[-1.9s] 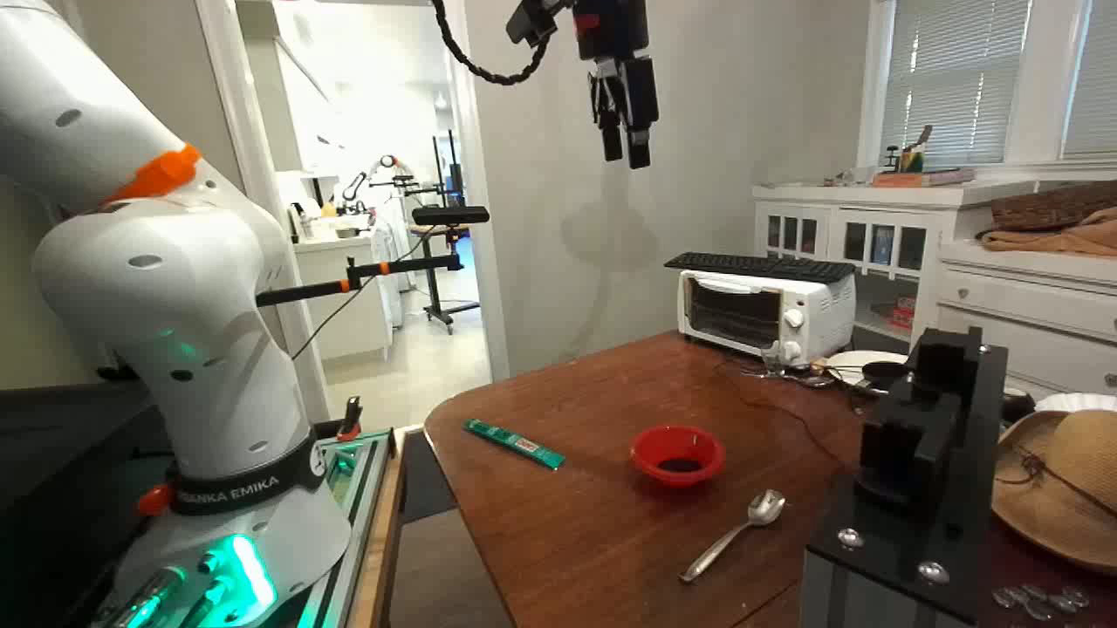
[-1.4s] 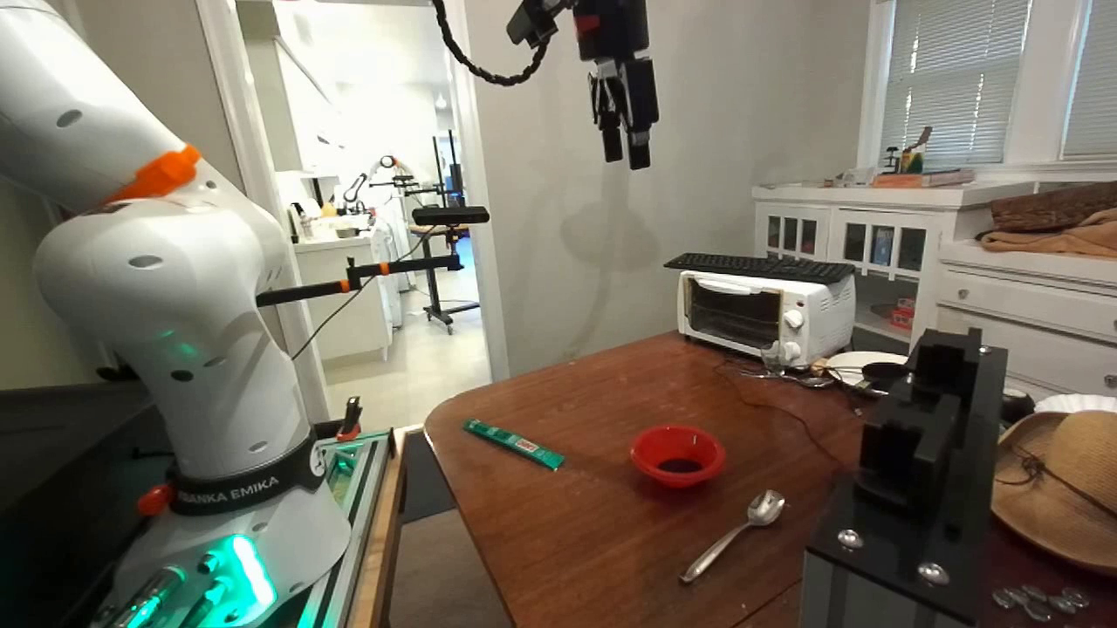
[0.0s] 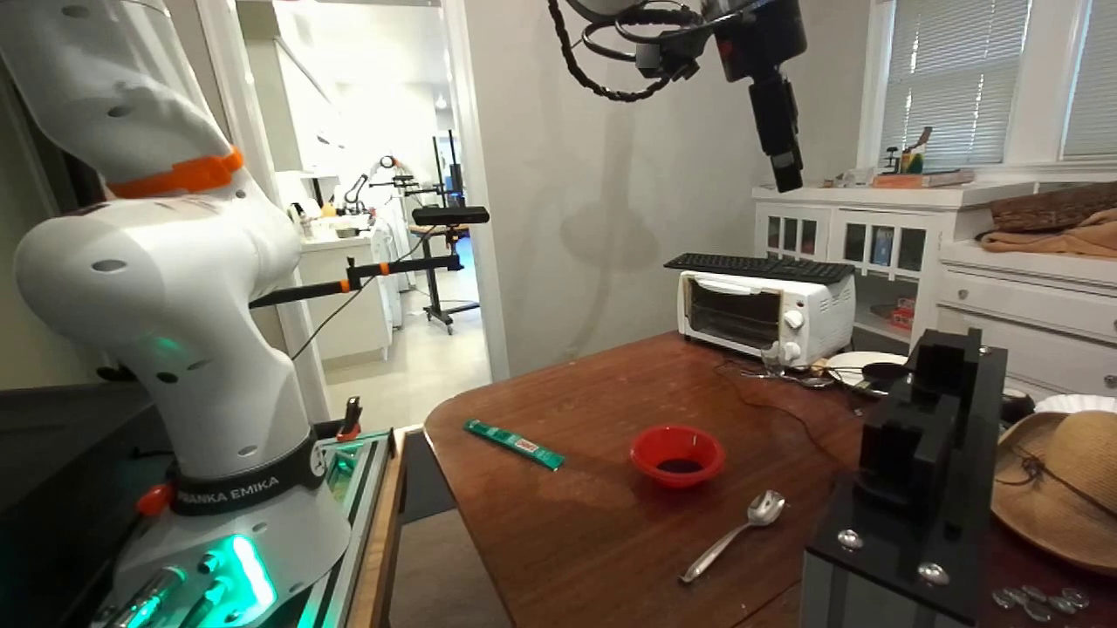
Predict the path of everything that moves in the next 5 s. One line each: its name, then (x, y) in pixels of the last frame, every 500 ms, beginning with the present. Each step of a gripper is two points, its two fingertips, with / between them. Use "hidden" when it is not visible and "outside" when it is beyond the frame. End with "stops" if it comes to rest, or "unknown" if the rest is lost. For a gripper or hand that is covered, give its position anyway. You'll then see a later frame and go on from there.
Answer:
gripper: (793, 187)/(793, 172) (836, 214)/(834, 194) (874, 242)/(865, 217) (908, 262)/(899, 235) (910, 264)/(902, 236) (919, 293)/(911, 264) (943, 316)/(936, 287) (958, 334)/(954, 311) (951, 345)/(951, 324) (940, 346)/(944, 328) (942, 348)/(946, 330)

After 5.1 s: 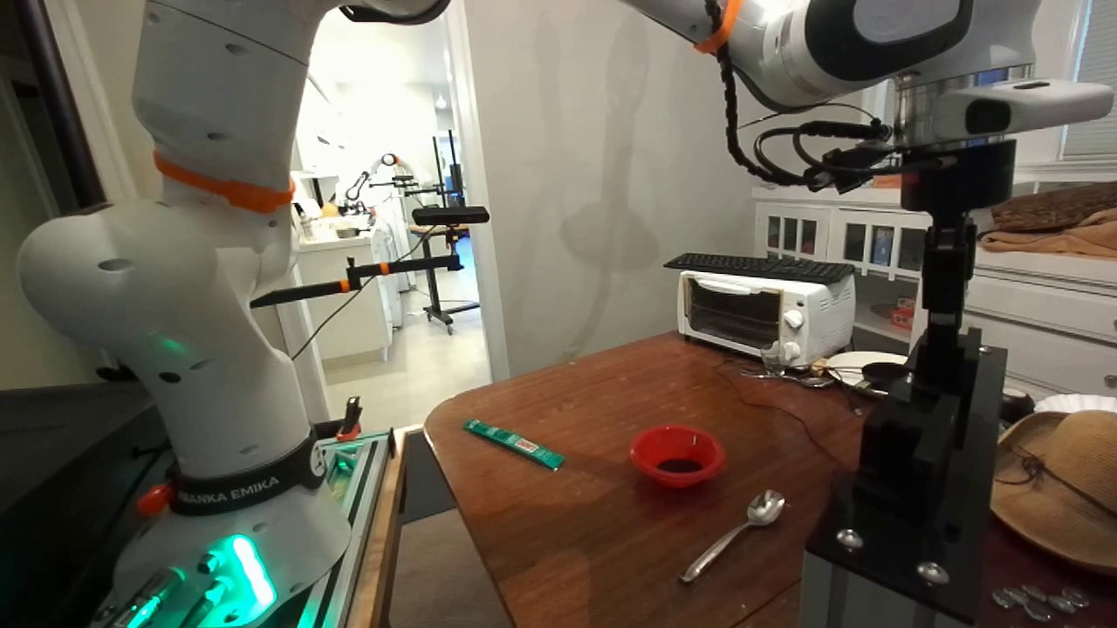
gripper: (946, 347)/(949, 328) (950, 346)/(952, 328) (948, 350)/(952, 329) (955, 356)/(959, 335) (951, 361)/(955, 341) (955, 365)/(958, 345) (953, 372)/(957, 351) (951, 369)/(953, 351) (954, 367)/(954, 351) (953, 370)/(953, 353) (952, 376)/(951, 358)

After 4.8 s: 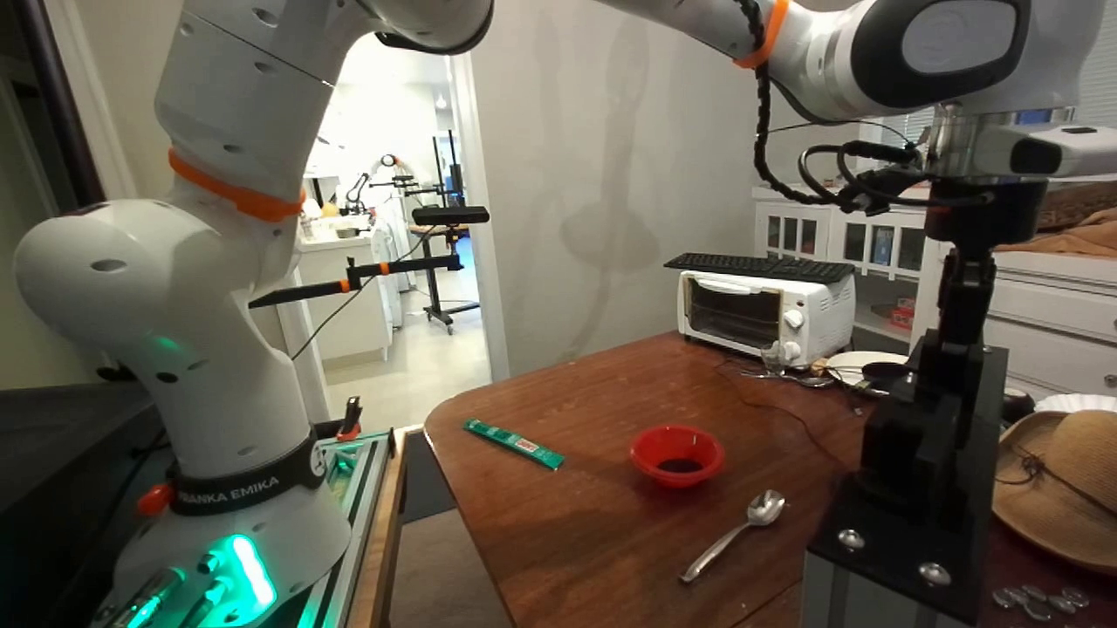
teal measuring scoop with black block handle: (948, 392) (953, 392) (954, 393) (925, 397) (885, 398) (819, 407) (764, 415) (730, 382) (712, 361) (709, 363) (701, 372)
gripper: (952, 376)/(951, 357) (955, 376)/(954, 358) (958, 375)/(956, 358) (931, 370)/(930, 354) (887, 362)/(886, 347) (803, 385)/(808, 371) (758, 389)/(766, 376) (727, 347)/(736, 337) (711, 333)/(716, 320) (712, 333)/(715, 320) (702, 357)/(696, 343)

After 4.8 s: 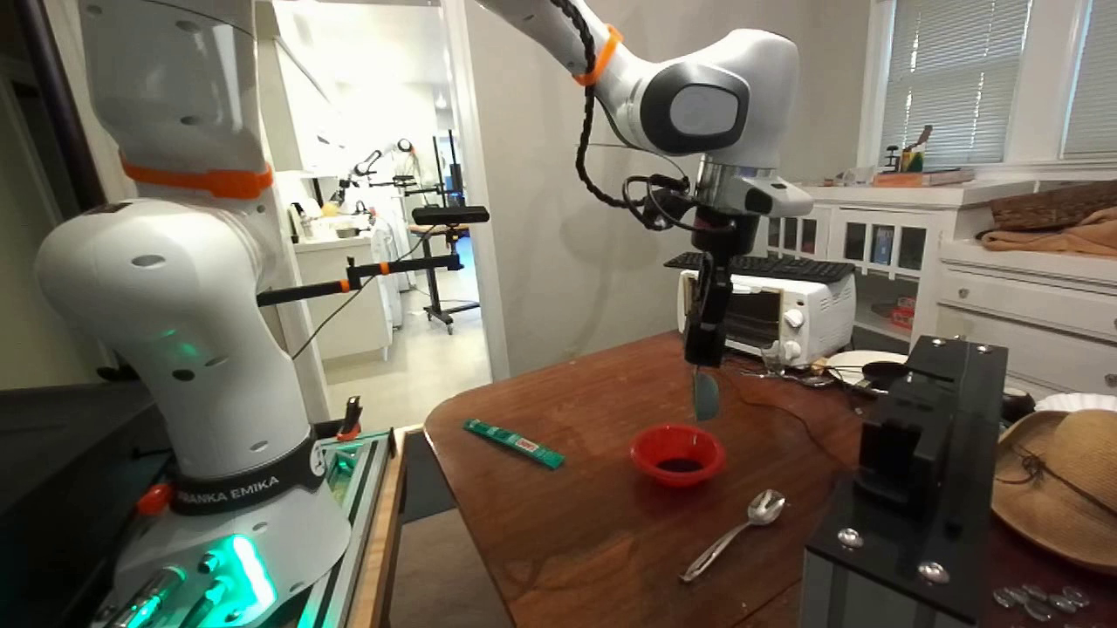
teal measuring scoop with black block handle: (703, 368) (697, 378) (691, 387) (690, 406) (690, 421) (690, 426) (682, 427) (658, 428) (637, 422) (633, 409) (632, 393)
red bowl: (677, 455) (677, 455) (677, 455) (677, 455) (677, 455) (677, 455) (671, 457) (657, 460) (646, 460) stops
gripper: (704, 345)/(701, 331) (699, 366)/(690, 349) (693, 371)/(683, 353) (687, 389)/(676, 373) (691, 404)/(678, 390) (694, 407)/(679, 394) (686, 410)/(671, 397) (665, 413)/(651, 400) (643, 405)/(630, 392) (641, 391)/(630, 378) (642, 380)/(634, 366)

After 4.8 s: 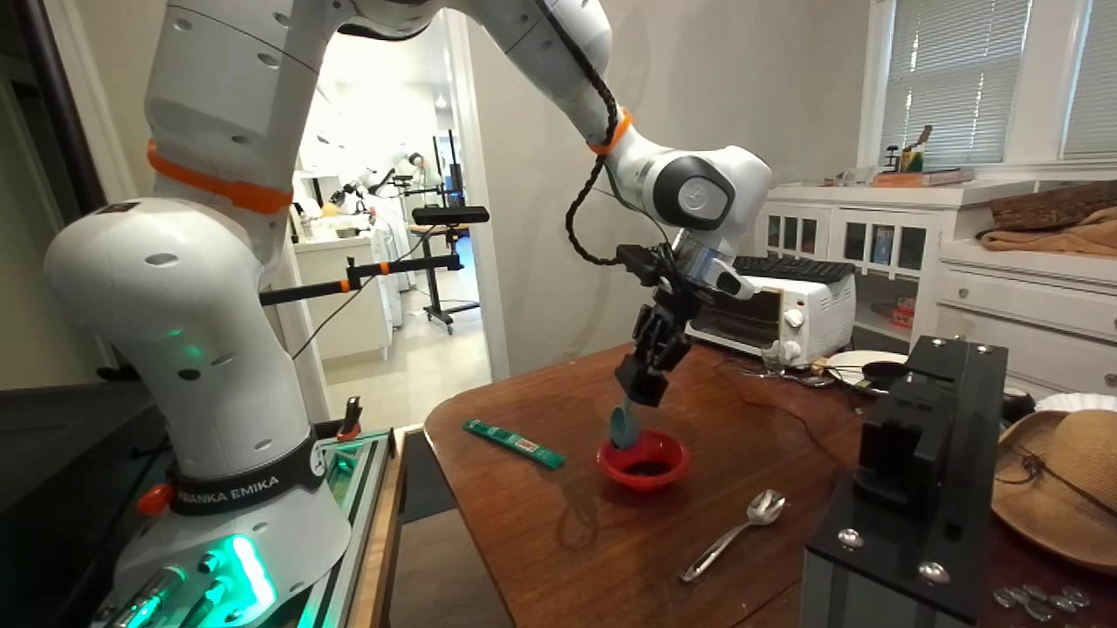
teal measuring scoop with black block handle: (635, 401) (626, 379) (617, 358) (610, 336) (614, 315) (620, 296) (620, 282) (621, 268) (632, 264) (645, 262) (658, 260)
gripper: (643, 386)/(633, 372) (641, 369)/(636, 354) (630, 350)/(629, 335) (627, 326)/(630, 312) (634, 307)/(637, 294) (641, 287)/(645, 274) (643, 276)/(649, 262) (640, 268)/(647, 253) (635, 261)/(643, 246) (643, 262)/(652, 247) (673, 262)/(685, 246)

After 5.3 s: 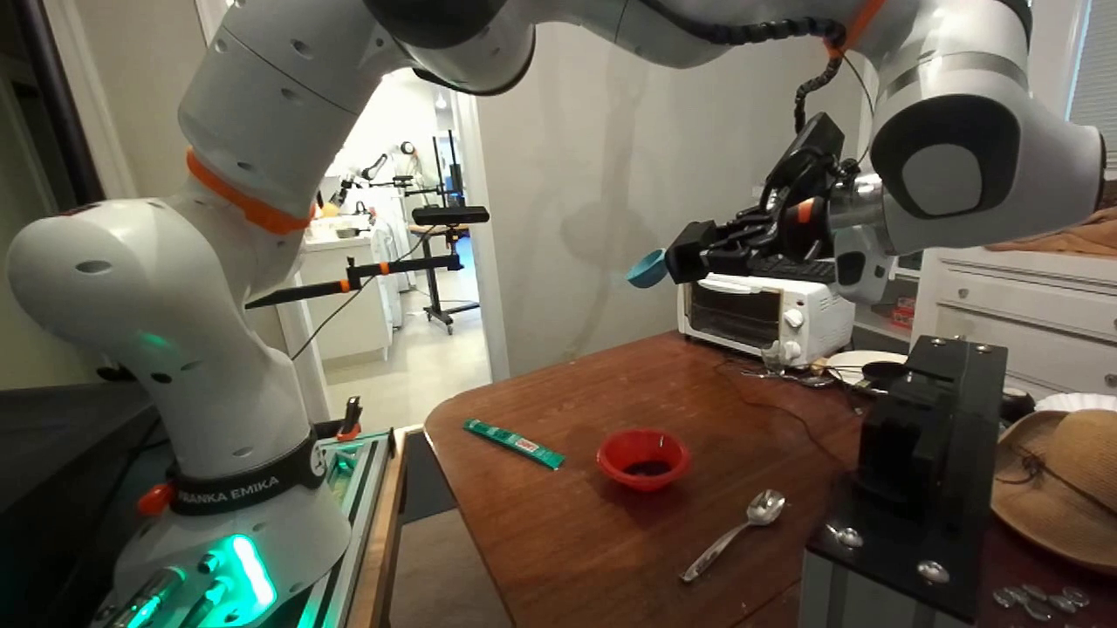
teal measuring scoop with black block handle: (672, 260) (671, 292) (657, 330) (647, 363) (647, 386) (652, 408) (653, 421) (649, 415) (650, 409) (657, 407) (659, 404)
gripper: (687, 260)/(701, 243) (690, 294)/(702, 274) (675, 333)/(683, 313) (662, 361)/(670, 340) (659, 381)/(665, 360) (668, 405)/(672, 384) (665, 414)/(664, 394) (655, 402)/(651, 384) (659, 396)/(652, 379) stops

